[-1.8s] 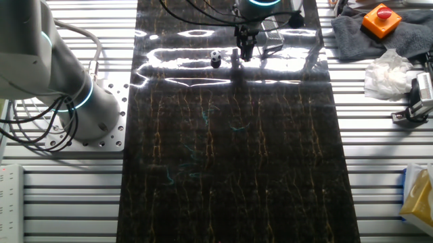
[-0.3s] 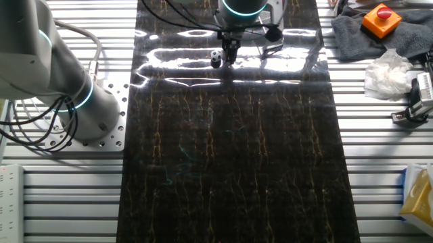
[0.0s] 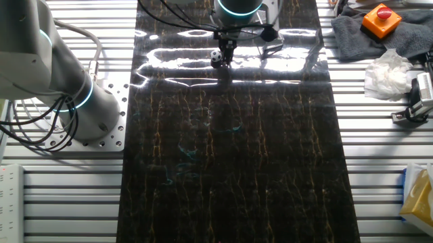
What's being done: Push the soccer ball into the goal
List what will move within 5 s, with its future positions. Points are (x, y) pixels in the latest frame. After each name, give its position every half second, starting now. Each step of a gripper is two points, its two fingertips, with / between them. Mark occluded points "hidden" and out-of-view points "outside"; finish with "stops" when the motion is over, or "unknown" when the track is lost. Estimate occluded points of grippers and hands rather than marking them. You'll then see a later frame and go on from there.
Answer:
gripper: (223, 31)/(225, 61) (218, 30)/(220, 59) (218, 30)/(219, 59) (218, 29)/(219, 59) (217, 29)/(219, 57) (220, 30)/(221, 56) (226, 37)/(221, 59) (228, 39)/(221, 61) (227, 38)/(221, 59) stops

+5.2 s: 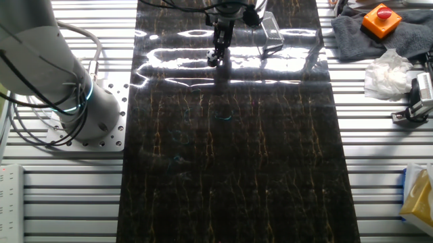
small black and white soccer ball: (212, 56) (213, 56) (213, 55) (213, 55) (213, 55) (209, 53) (202, 56) (200, 58) stops
gripper: (225, 37)/(220, 58) (226, 37)/(221, 58) (232, 32)/(225, 59) (230, 31)/(224, 58) (227, 33)/(221, 59) (222, 38)/(216, 59) (223, 39)/(217, 60) (222, 34)/(217, 60) (220, 33)/(221, 58) (225, 34)/(232, 58) (237, 34)/(250, 56)

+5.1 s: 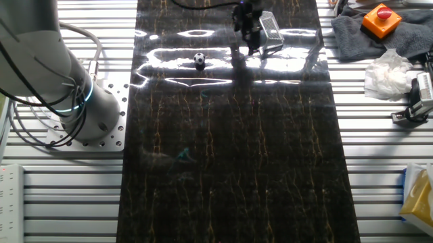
gripper: (240, 34)/(254, 56) (255, 40)/(268, 56) stops

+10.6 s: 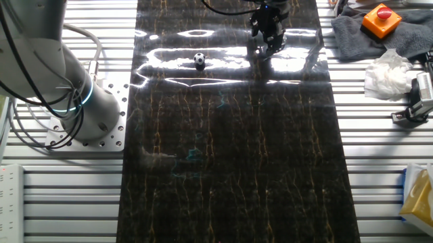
gripper: (255, 40)/(269, 56) (256, 39)/(270, 56) (253, 42)/(267, 58) (244, 46)/(259, 63) (234, 47)/(248, 64) (227, 47)/(240, 65) (218, 49)/(231, 67) (209, 50)/(222, 68) (206, 49)/(217, 69) (205, 51)/(216, 72) (206, 53)/(216, 73)

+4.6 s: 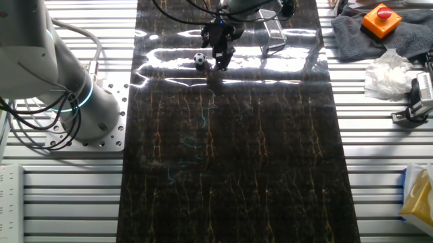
gripper: (205, 51)/(215, 72) (206, 53)/(216, 73) (206, 53)/(217, 73) (205, 53)/(217, 72) (204, 53)/(218, 72) (202, 49)/(218, 73) (197, 48)/(209, 74) (195, 48)/(205, 73) (194, 51)/(202, 72) stops

